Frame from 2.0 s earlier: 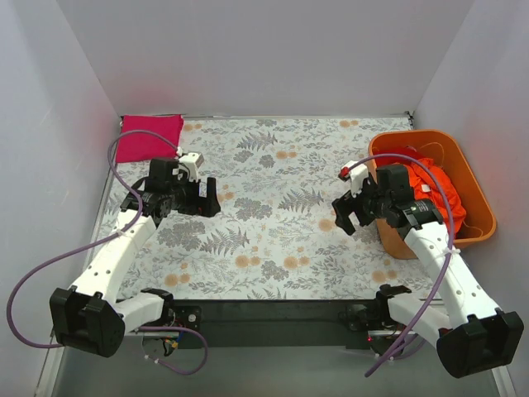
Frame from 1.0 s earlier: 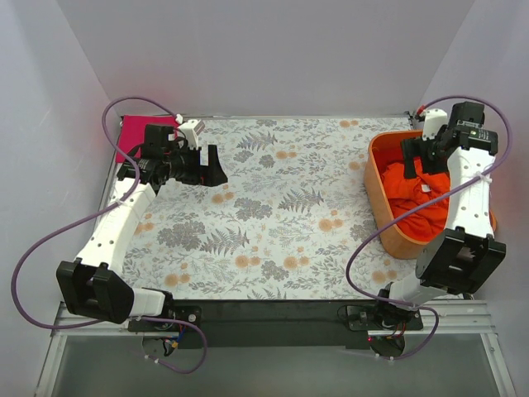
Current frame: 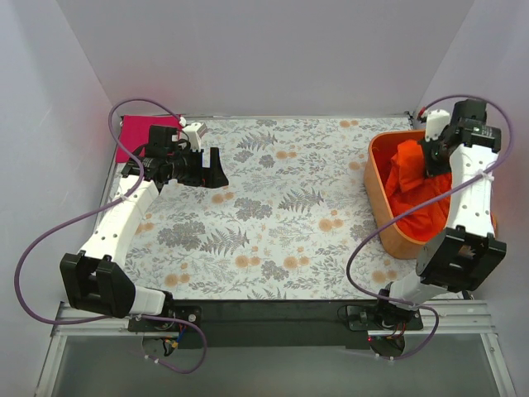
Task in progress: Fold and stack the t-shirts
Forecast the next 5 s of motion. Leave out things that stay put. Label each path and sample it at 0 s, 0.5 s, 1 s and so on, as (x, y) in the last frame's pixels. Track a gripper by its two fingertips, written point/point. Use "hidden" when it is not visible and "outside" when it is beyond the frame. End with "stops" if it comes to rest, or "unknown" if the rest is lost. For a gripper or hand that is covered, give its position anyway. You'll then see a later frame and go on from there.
orange t-shirt: (422, 192) (389, 152) (298, 181) (273, 196) (267, 207) (262, 213) (246, 217) (248, 230) (249, 231) (248, 224) (246, 236)
left gripper: (228, 184)/(217, 149) (222, 175)/(208, 141) (206, 158)/(185, 124) (218, 172)/(205, 139) (238, 195)/(238, 163) (228, 205)/(232, 199) (155, 220)/(158, 217) (197, 190)/(195, 159) (235, 200)/(245, 170) (187, 177)/(191, 174) (182, 195)/(184, 172)
right gripper: (430, 175)/(427, 169) (422, 131)/(414, 120) (340, 156)/(319, 142) (320, 181)/(299, 163) (319, 205)/(301, 182) (323, 213)/(320, 211) (334, 223)/(330, 220) (339, 237)/(334, 235) (339, 236)/(334, 234) (334, 216)/(329, 213) (338, 238)/(321, 225)

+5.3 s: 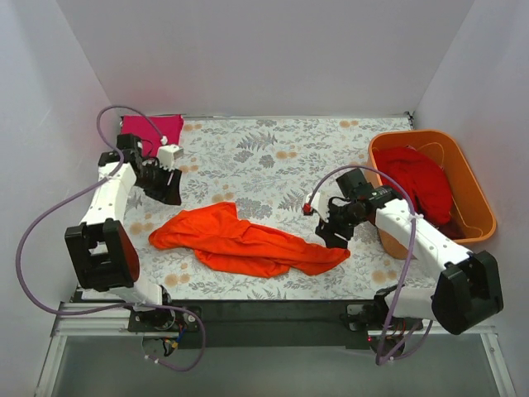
orange t-shirt: (245, 243) (245, 243) (245, 243) (245, 243) (245, 243) (241, 234) (234, 215) (234, 215) (233, 216) (229, 212) (226, 209)
left gripper: (179, 204)/(180, 171) (207, 199)/(209, 166) (214, 193)/(216, 159) (219, 191)/(223, 158) (225, 200)/(229, 182) (218, 196)/(222, 193) (200, 171)/(207, 161) (198, 165)/(207, 138) (196, 172)/(200, 163) (184, 175)/(187, 173) (177, 175)/(181, 173)
right gripper: (341, 250)/(317, 232) (349, 251)/(331, 231) (350, 254)/(334, 237) (350, 254)/(338, 243) (349, 250)/(343, 244) (345, 238)/(341, 234) (339, 219)/(335, 216) (340, 220)/(336, 217) (332, 213)/(328, 210) (326, 210)/(313, 194) (320, 209)/(304, 186)

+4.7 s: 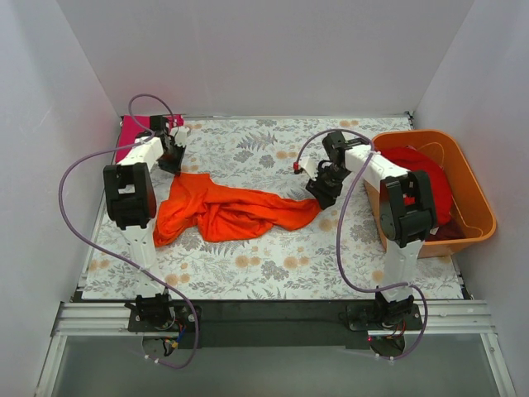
orange t-shirt: (226, 209) (226, 209) (226, 209) (226, 209) (226, 209) (226, 209) (229, 188) (239, 140) (244, 129) (235, 170) (237, 98)
left gripper: (177, 175)/(180, 173) (178, 175)/(181, 173) (178, 175)/(181, 173) (178, 175)/(181, 173) (178, 175)/(181, 174) (178, 175)/(181, 174) (163, 144)/(166, 140) (130, 91)/(132, 85) (82, 66)/(77, 63) (102, 52)/(97, 49) (96, 32)/(90, 27)
right gripper: (324, 209)/(307, 187) (317, 209)/(303, 185) (320, 203)/(311, 191) (322, 197)/(315, 189) (321, 198)/(309, 176) (322, 202)/(315, 191) (325, 159)/(321, 155) (336, 100)/(333, 93) (398, 71)/(393, 70) (370, 64)/(367, 59) (361, 43)/(357, 37)

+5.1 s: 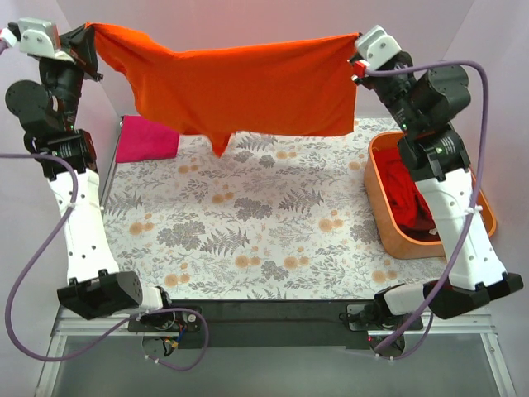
orange t-shirt: (238, 87) (237, 124) (234, 208) (243, 235) (244, 228) (244, 225) stops
left gripper: (93, 29)/(88, 24) (60, 49)/(51, 47) (121, 108)/(118, 102) (168, 156)/(169, 150) (188, 151)/(192, 129) (177, 153)/(178, 121) (175, 214)/(176, 179) (161, 204)/(163, 170) (167, 191)/(167, 157) stops
right gripper: (361, 40)/(358, 35) (431, 58)/(426, 62) (345, 124)/(342, 119) (315, 168)/(313, 162) (317, 163)/(304, 155) (330, 170)/(305, 153) (334, 217)/(316, 194) (329, 213)/(311, 189) (342, 230)/(327, 201) (348, 247)/(333, 213) (345, 244)/(332, 210)

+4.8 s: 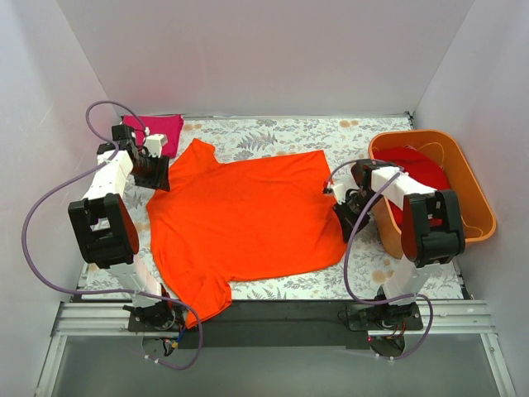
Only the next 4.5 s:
right gripper: (346, 242)/(334, 208) (343, 247)/(330, 212) (341, 249)/(329, 221) (323, 235)/(318, 231) (315, 231)/(312, 227) (309, 234)/(305, 230) (295, 231)/(292, 227) (294, 228)/(291, 224) (294, 229)/(291, 225) (319, 233)/(316, 230)

